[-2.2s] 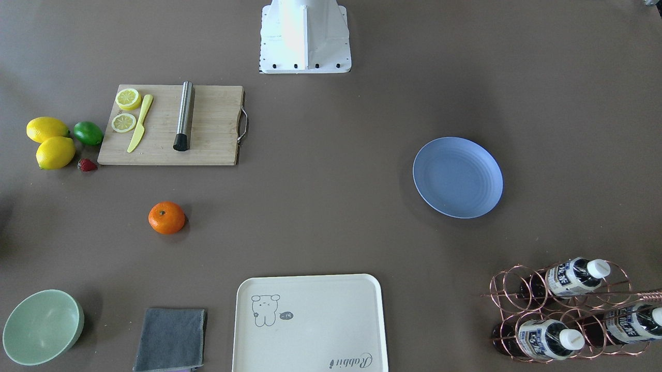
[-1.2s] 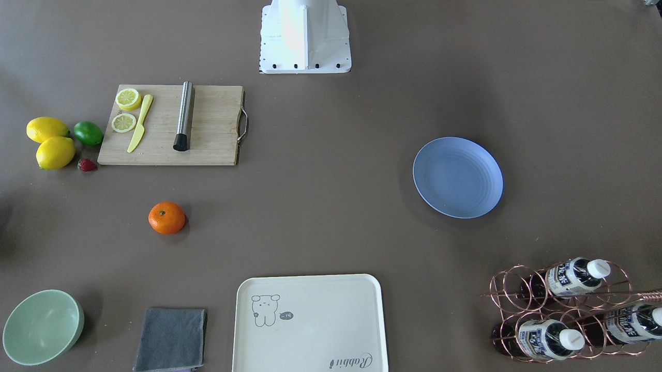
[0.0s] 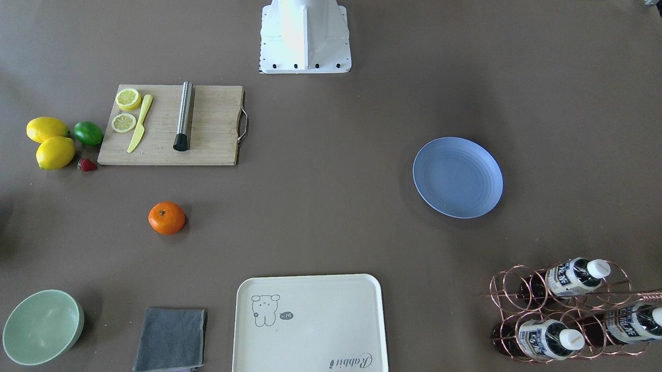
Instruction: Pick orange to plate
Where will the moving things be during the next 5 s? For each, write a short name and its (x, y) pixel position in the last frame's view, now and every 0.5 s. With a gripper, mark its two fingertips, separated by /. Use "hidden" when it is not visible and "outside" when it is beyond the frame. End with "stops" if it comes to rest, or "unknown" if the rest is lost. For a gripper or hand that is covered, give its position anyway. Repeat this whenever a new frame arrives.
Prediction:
robot's left gripper: outside outside outside outside outside outside outside/(658, 133) (589, 156)/(560, 150) (530, 165)/(501, 158) (501, 176)/(472, 168) (498, 179)/(475, 173)

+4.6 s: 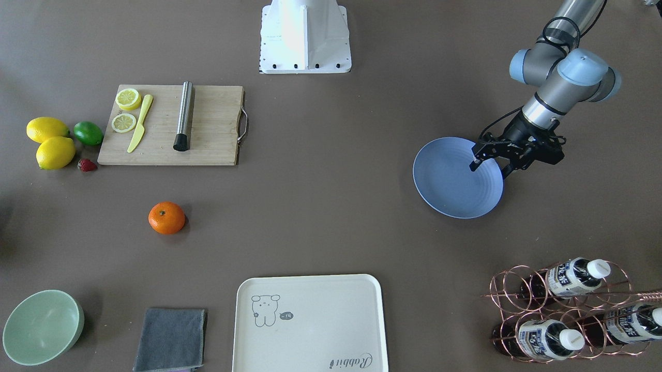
blue plate: (458, 178) (453, 176) (447, 174) (442, 173) (391, 179) (343, 184) (322, 176) (301, 168) (296, 176) stops
robot's left gripper: (500, 178)/(472, 170) (494, 178)/(475, 173) (486, 172)/(485, 172) (480, 172)/(480, 172) (448, 175)/(447, 175) (390, 176)/(389, 176) (363, 166)/(362, 166) (345, 159)/(344, 159) (338, 165)/(337, 165) (363, 176)/(337, 174) (398, 191)/(362, 187)
robot's right gripper: outside outside outside outside outside outside (12, 188)/outside (84, 194)/(37, 195) (103, 193)/(57, 195) (145, 195)/(100, 197) (184, 214)/(144, 216)

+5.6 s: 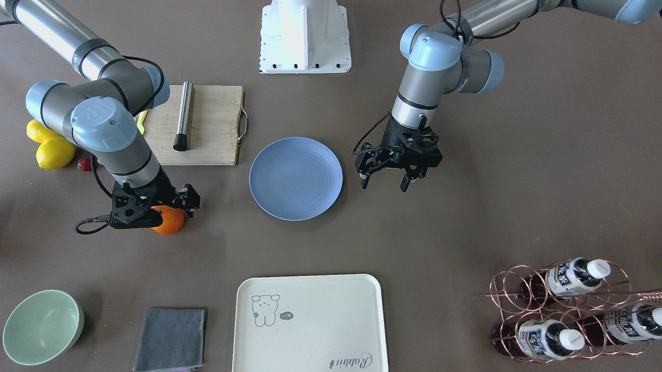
orange: (167, 218) (167, 217) (168, 217) (175, 217) (182, 216) (192, 214) (233, 197) (263, 183) (279, 173) (291, 166) (294, 170)
robot's left gripper: (400, 191)/(363, 188) (399, 191)/(362, 188) (399, 191)/(362, 188) (399, 191)/(362, 188) (396, 190)/(360, 187) (407, 196)/(370, 193) (450, 213)/(409, 208) (493, 222)/(450, 217) (499, 224)/(457, 219) stops
robot's right gripper: (189, 216)/(150, 218) (182, 221)/(142, 222) (182, 223)/(142, 223) (192, 221)/(154, 222) (189, 223)/(158, 224) (211, 219)/(178, 220) (264, 195)/(234, 195) (295, 176)/(267, 178) (303, 172)/(276, 174) (310, 172)/(282, 174) (309, 176)/(281, 178)

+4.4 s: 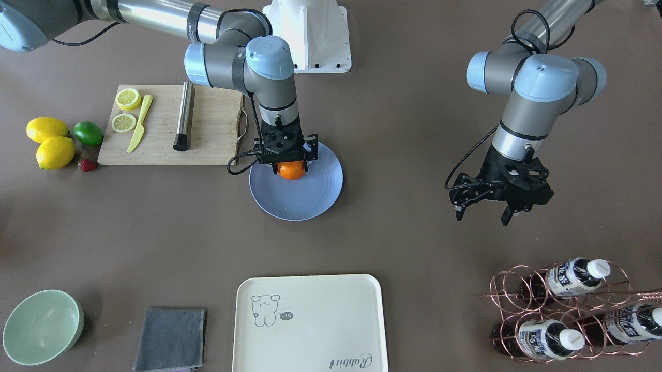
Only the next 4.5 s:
robot's left gripper: (501, 226)/(459, 221) (502, 226)/(459, 221) (501, 226)/(459, 221) (501, 226)/(458, 221) (521, 220)/(478, 212) (617, 210)/(568, 202) outside/(634, 181) outside outside outside
robot's right gripper: (308, 171)/(281, 174) (310, 174)/(282, 176) (311, 181)/(283, 182) (317, 184)/(280, 185) (308, 188)/(268, 188) (233, 204)/(189, 206) (80, 224)/(27, 233) outside outside outside

